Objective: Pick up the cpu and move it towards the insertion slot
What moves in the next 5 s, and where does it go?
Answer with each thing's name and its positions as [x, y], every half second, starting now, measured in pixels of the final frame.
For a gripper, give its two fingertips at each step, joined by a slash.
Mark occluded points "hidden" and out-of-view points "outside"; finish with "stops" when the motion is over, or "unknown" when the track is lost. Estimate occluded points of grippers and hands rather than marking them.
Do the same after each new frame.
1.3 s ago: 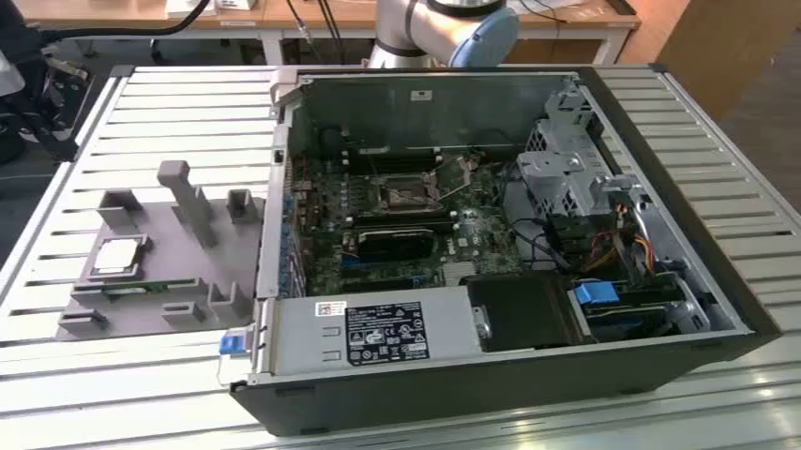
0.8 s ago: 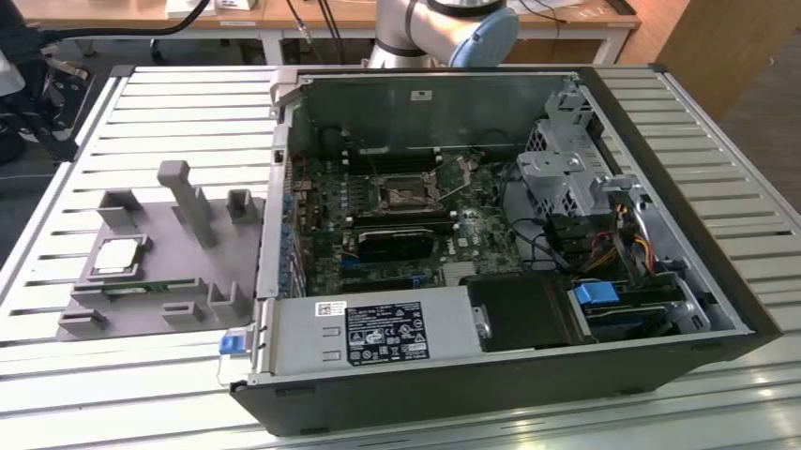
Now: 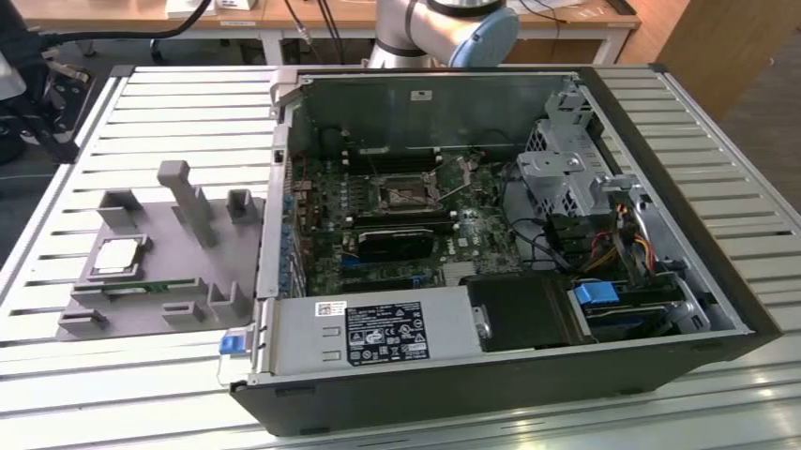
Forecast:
gripper: [70, 157]/[70, 157] [71, 160]/[70, 160] [70, 163]/[69, 163] [71, 166]/[70, 166] [71, 168]/[71, 168] [71, 170]/[70, 170] [70, 174]/[70, 174] [73, 180]/[72, 180] [76, 186]/[76, 186] [80, 191]/[79, 191] [82, 195]/[82, 195]

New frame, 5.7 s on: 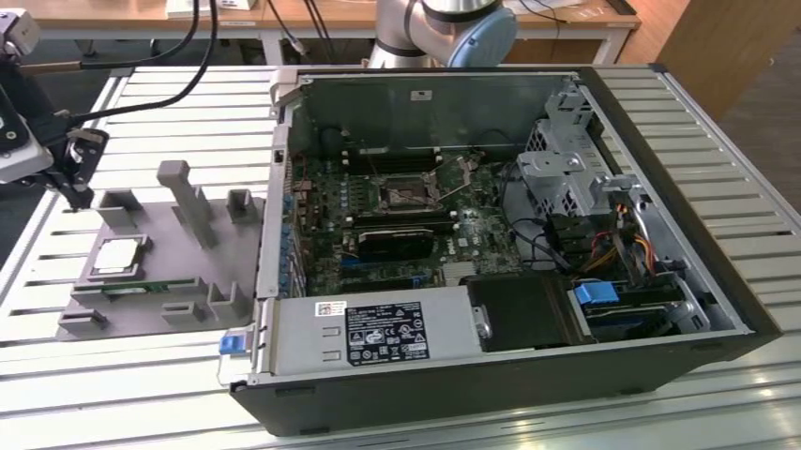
gripper: [87, 202]/[87, 202] [90, 206]/[90, 206] [93, 211]/[93, 211] [96, 216]/[95, 216] [99, 221]/[98, 221] [102, 227]/[102, 227] [104, 235]/[104, 235] [105, 245]/[105, 245] [108, 250]/[108, 250] [112, 254]/[112, 254] [115, 255]/[115, 255]

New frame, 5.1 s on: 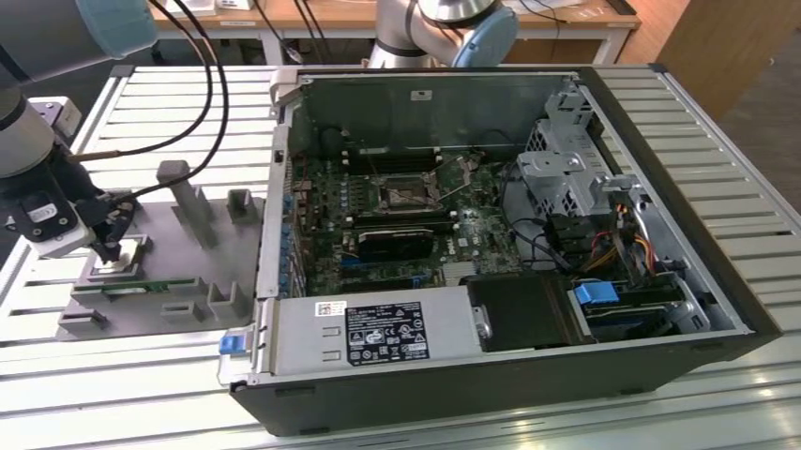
gripper: [116, 255]/[116, 255] [116, 255]/[116, 255] [123, 255]/[109, 256] [130, 254]/[101, 256] [138, 252]/[91, 256] [140, 253]/[94, 257] stops

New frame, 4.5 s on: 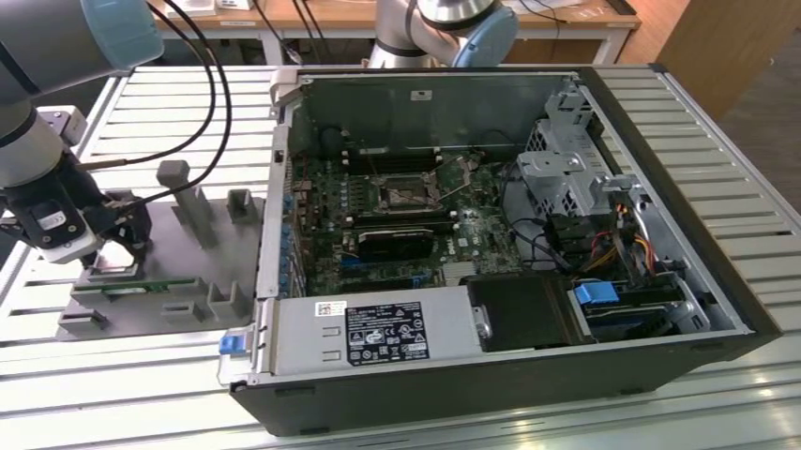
silver square CPU: [115, 255] [115, 255] [115, 255] [115, 255] [115, 255] [115, 255] [113, 251] [109, 247] [105, 242] [100, 237] [95, 232]
gripper: [142, 256]/[97, 260] [143, 254]/[98, 258] [144, 255]/[99, 259] [144, 255]/[99, 259] [141, 256]/[103, 260] [141, 256]/[104, 260] [138, 254]/[101, 257] [134, 249]/[96, 252] [130, 244]/[92, 247] [126, 238]/[87, 242] [122, 233]/[82, 236]

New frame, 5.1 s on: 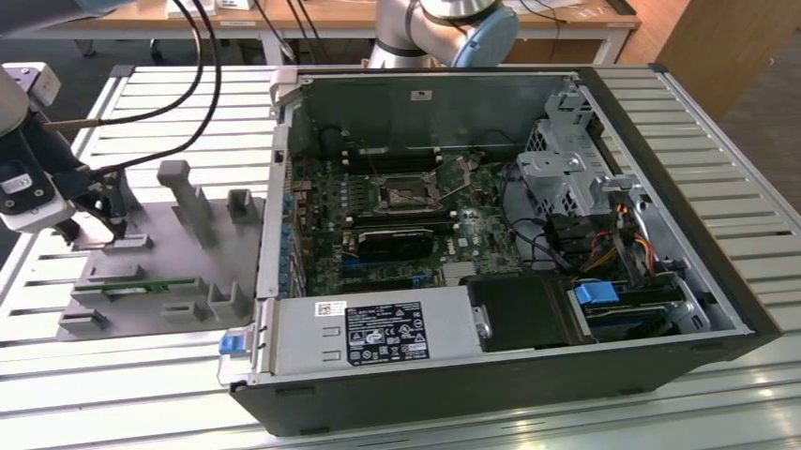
silver square CPU: [94, 231] [88, 226] [82, 220] [77, 214] [73, 209] [67, 203] [62, 196] [56, 190] [51, 184] [44, 176] [37, 168]
gripper: [121, 232]/[81, 235] [116, 227]/[76, 230] [112, 221]/[71, 224] [108, 215]/[65, 218] [103, 209]/[60, 212] [98, 203]/[54, 206] [93, 196]/[49, 200] [88, 190]/[42, 193] [83, 183]/[36, 186] [77, 175]/[30, 179] [72, 168]/[23, 172]

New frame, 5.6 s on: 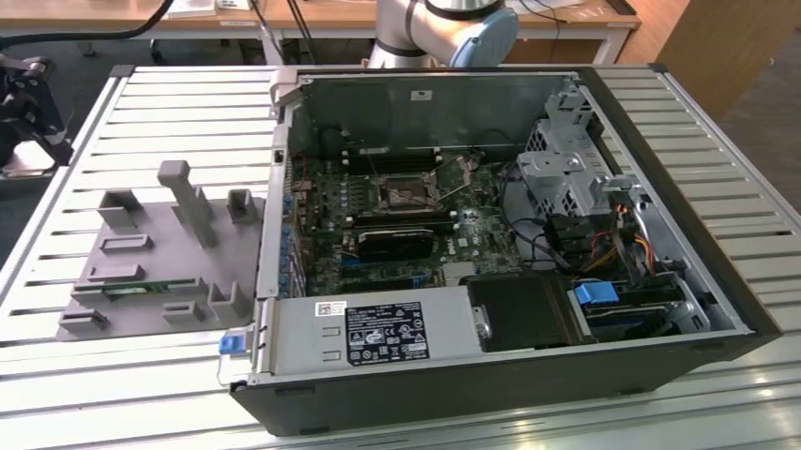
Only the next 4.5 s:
silver square CPU: [29, 159] [21, 149] [13, 140] [6, 130] [1, 122] [2, 121] [10, 120] [21, 120] [40, 119] [59, 119]
gripper: [64, 158]/[14, 162] [57, 149]/[6, 152] [50, 139]/outside [42, 129]/outside [36, 120]/outside [36, 120]/outside [45, 120]/outside [58, 120]/[4, 123] [75, 119]/[21, 123] [96, 119]/[43, 122]

